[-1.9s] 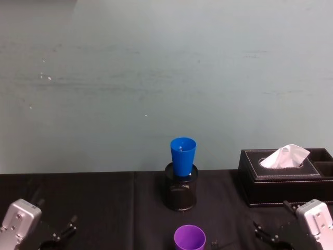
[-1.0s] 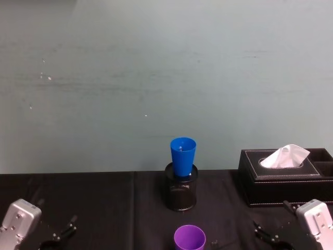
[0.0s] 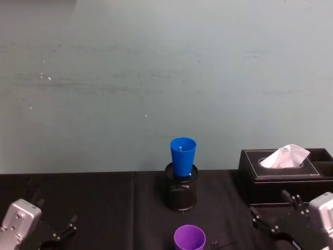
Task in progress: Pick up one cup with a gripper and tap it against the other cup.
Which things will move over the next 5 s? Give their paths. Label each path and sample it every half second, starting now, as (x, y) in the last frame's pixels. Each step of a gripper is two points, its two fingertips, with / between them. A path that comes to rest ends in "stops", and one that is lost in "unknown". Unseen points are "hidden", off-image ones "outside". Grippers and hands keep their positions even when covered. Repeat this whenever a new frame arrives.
robot's right gripper: (252, 209)/(282, 192) (232, 234)/(257, 213) outside/(222, 236) outside/(208, 237) outside/(201, 231) outside/(193, 229) outside/(191, 228) outside/(191, 227) (174, 249)/(189, 230) (175, 249)/(188, 230) (173, 246)/(187, 228)

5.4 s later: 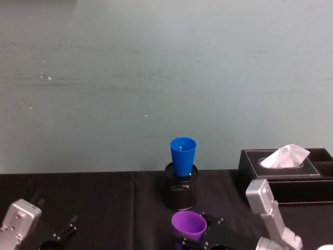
purple plastic cup: (188, 234) (189, 216) (189, 207) (189, 204) (189, 203) (189, 203) (189, 203) (189, 203) (189, 203) (189, 202) (188, 200)
robot's right gripper: (173, 235)/(187, 217) (173, 213)/(187, 195) (174, 204)/(188, 186) stops

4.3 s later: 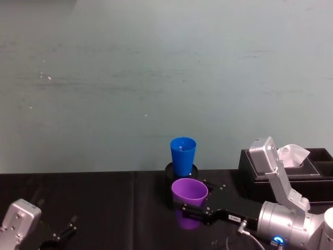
purple plastic cup: (189, 203) (188, 201) (188, 199) (186, 195) (184, 185) (183, 176) (184, 169) (186, 164) (186, 162) stops
robot's right gripper: (174, 203)/(187, 185) (174, 203)/(187, 185) (174, 203)/(187, 185) (171, 192)/(184, 177) (169, 181)/(183, 167) (169, 174)/(182, 161) (171, 166)/(185, 153) (173, 161)/(187, 149) stops

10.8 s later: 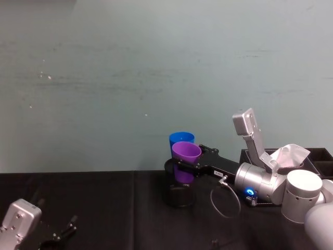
purple plastic cup: (186, 161) (184, 171) (183, 180) (182, 190) (179, 210) (179, 222) (186, 237) (188, 243) (188, 245) stops
robot's right gripper: (172, 158)/(186, 147) (168, 161)/(181, 149) (166, 173)/(179, 159) (167, 189)/(180, 173) (164, 211)/(177, 193) (164, 224)/(177, 205) (172, 240)/(184, 220) (174, 246)/(186, 227) (175, 247)/(187, 228) (174, 248)/(187, 229) outside/(189, 226)

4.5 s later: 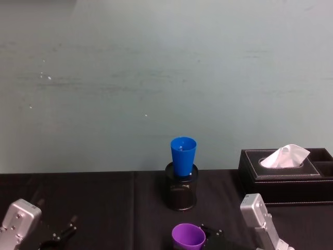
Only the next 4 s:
robot's right gripper: (174, 248)/(187, 229) outside/(189, 226) (172, 243)/(190, 217) (189, 205)/(214, 185) (218, 192)/(247, 182) (220, 192)/(249, 182) stops

